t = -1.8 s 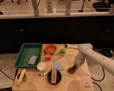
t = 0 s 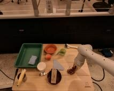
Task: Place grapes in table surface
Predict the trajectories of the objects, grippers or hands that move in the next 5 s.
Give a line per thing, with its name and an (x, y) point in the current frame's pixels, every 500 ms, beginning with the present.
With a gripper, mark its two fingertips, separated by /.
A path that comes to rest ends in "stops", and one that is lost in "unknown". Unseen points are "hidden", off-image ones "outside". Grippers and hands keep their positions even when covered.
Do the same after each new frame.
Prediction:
robot's right gripper: (78, 74)/(73, 69) (81, 75)/(71, 66) (81, 74)/(71, 65) stops

